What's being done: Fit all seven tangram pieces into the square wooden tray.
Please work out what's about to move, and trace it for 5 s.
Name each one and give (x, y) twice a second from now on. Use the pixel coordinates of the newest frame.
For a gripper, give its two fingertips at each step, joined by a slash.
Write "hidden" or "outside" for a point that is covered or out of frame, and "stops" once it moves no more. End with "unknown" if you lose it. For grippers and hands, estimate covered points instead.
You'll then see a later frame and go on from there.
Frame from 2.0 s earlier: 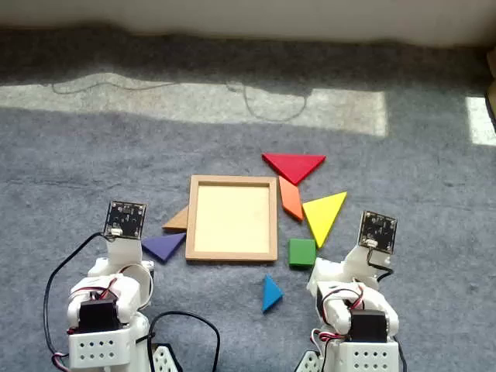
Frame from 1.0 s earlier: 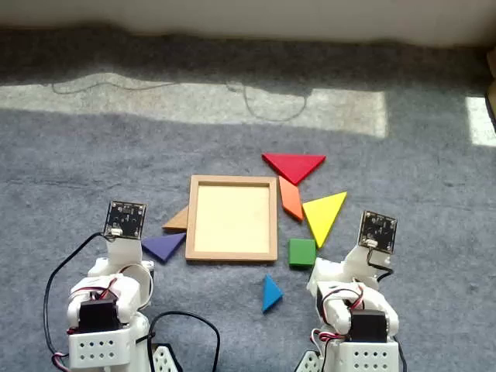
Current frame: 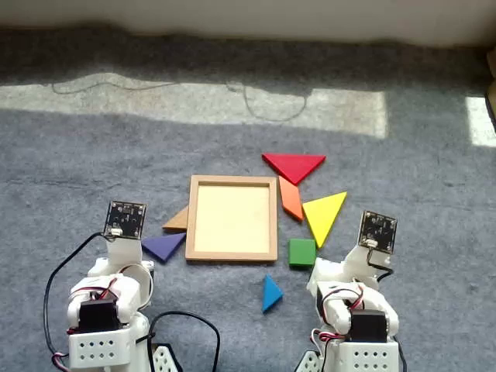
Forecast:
yellow large triangle: (323, 215) (323, 215) (323, 215) (323, 215) (323, 215) (323, 215) (323, 215) (323, 216) (325, 218) (329, 224) (333, 229)
right gripper: (340, 271)/(348, 274) (339, 271)/(347, 274) (342, 270)/(349, 272) (353, 264)/(361, 267) (350, 254)/(358, 257) (341, 226)/(350, 229) (317, 209)/(330, 213) (306, 204)/(328, 211) (303, 205)/(334, 215) (307, 208)/(338, 217) (310, 211)/(342, 219)

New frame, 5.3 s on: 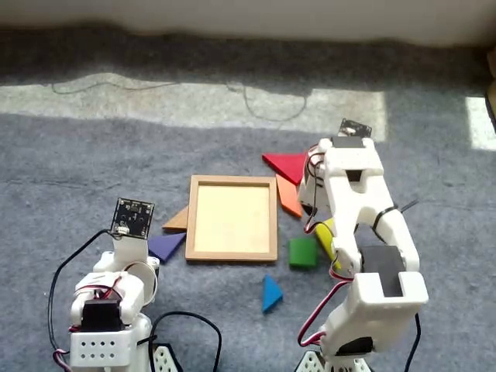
yellow large triangle: (335, 232) (335, 233) (335, 233) (334, 233) (331, 227) (329, 222) (329, 219) (327, 215) (328, 214) (330, 213) (331, 211)
right gripper: (312, 213)/(345, 220) (310, 216)/(345, 222) (307, 226)/(344, 231) (305, 230)/(343, 233) (307, 224)/(343, 226) (309, 218)/(342, 222) (308, 211)/(341, 218) (307, 200)/(339, 212) (309, 203)/(340, 215) (311, 206)/(340, 217) (313, 206)/(341, 217)

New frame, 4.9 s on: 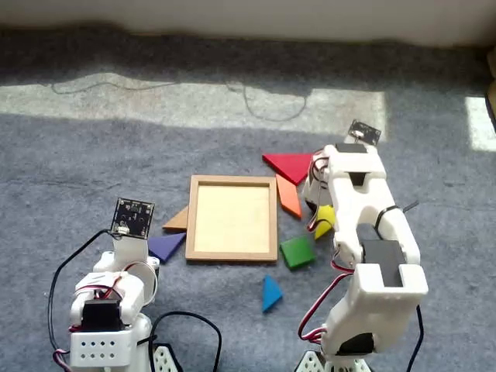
yellow large triangle: (331, 212) (330, 203) (329, 195) (330, 194) (331, 196) (317, 188) (303, 180) (283, 192) (267, 219) (271, 224) (274, 227)
green square: (297, 253) (297, 253) (297, 253) (297, 253) (297, 253) (297, 253) (297, 253) (297, 253) (299, 253) (304, 253) (308, 253)
square wooden tray: (233, 219) (233, 219) (233, 219) (233, 219) (233, 219) (233, 219) (233, 219) (233, 219) (236, 219) (245, 221) (253, 222)
right gripper: (313, 208)/(341, 219) (315, 197)/(341, 209) (316, 185)/(341, 198) (318, 184)/(341, 198) (319, 184)/(341, 200) (304, 179)/(327, 190) (288, 174)/(314, 179) (265, 190)/(291, 188) (244, 220)/(270, 213) (244, 226)/(272, 219) (242, 229)/(273, 223)

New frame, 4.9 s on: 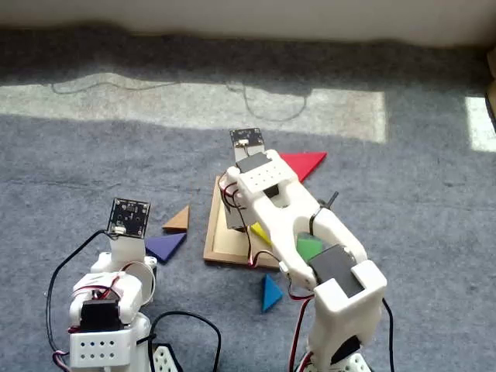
left gripper: (132, 264)/(139, 265) (132, 264)/(139, 265) (132, 264)/(139, 265) (132, 264)/(139, 265) (132, 264)/(139, 265) (132, 264)/(139, 265) (132, 264)/(139, 265) (126, 264)/(133, 264) (110, 263)/(118, 262) (103, 268)/(111, 269) (149, 241)/(158, 244)
right gripper: (243, 230)/(273, 224) (235, 228)/(269, 218) (222, 231)/(254, 215) (246, 217)/(278, 208) (270, 210)/(303, 204) (277, 207)/(310, 201) (258, 218)/(290, 207) (249, 225)/(280, 213) (265, 208)/(297, 198) (314, 219)/(347, 219) (342, 227)/(376, 232)

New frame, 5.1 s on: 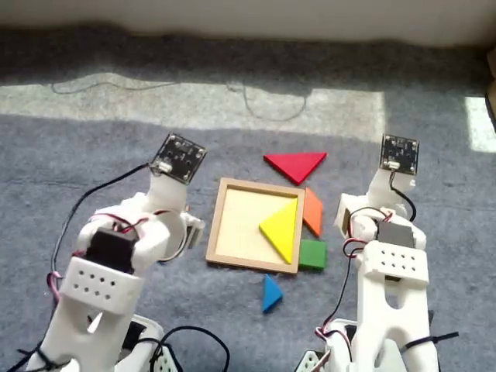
yellow large triangle: (282, 229) (282, 229) (270, 234) (257, 226) (247, 220) (243, 216) (247, 216) stops
red large triangle: (296, 164) (296, 164) (296, 164) (296, 164) (296, 164) (296, 164) (296, 164) (296, 164) (296, 164) (302, 169) (311, 175)
square wooden tray: (257, 226) (257, 226) (250, 226) (239, 222) (230, 217) (224, 214) stops
left gripper: (161, 234)/(170, 237) (199, 223)/(209, 227) (205, 215)/(216, 219) (194, 209)/(205, 212) (183, 207)/(195, 209) (179, 208)/(194, 210) (187, 211)/(208, 215) (190, 213)/(214, 217) (185, 211)/(207, 214) stops
right gripper: (346, 228)/(380, 233) (346, 231)/(380, 236) (346, 232)/(380, 237) (346, 232)/(380, 237) (346, 232)/(380, 237) (343, 220)/(377, 225) (335, 192)/(369, 194) (324, 168)/(359, 169) (309, 152)/(345, 150) (304, 155)/(339, 150) (302, 163)/(335, 153)

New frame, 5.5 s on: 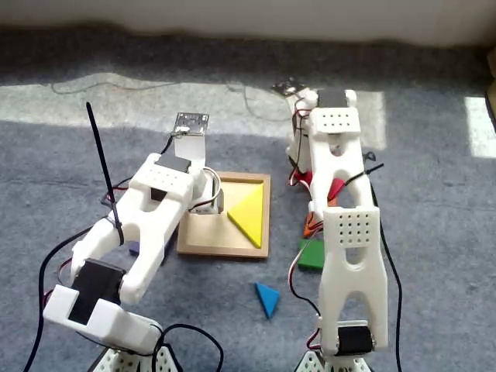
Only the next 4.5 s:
red large triangle: (319, 181) (329, 179) (331, 179) (331, 179) (331, 179) (331, 179) (331, 179) (331, 179) (330, 172) (328, 163)
right gripper: (299, 170)/(330, 157) (323, 156)/(357, 152) (331, 149)/(366, 150) (335, 156)/(370, 160) (339, 165)/(372, 173) (331, 173)/(362, 185) (323, 176)/(351, 190) (320, 173)/(344, 190) (319, 164)/(342, 181) (319, 153)/(340, 170)

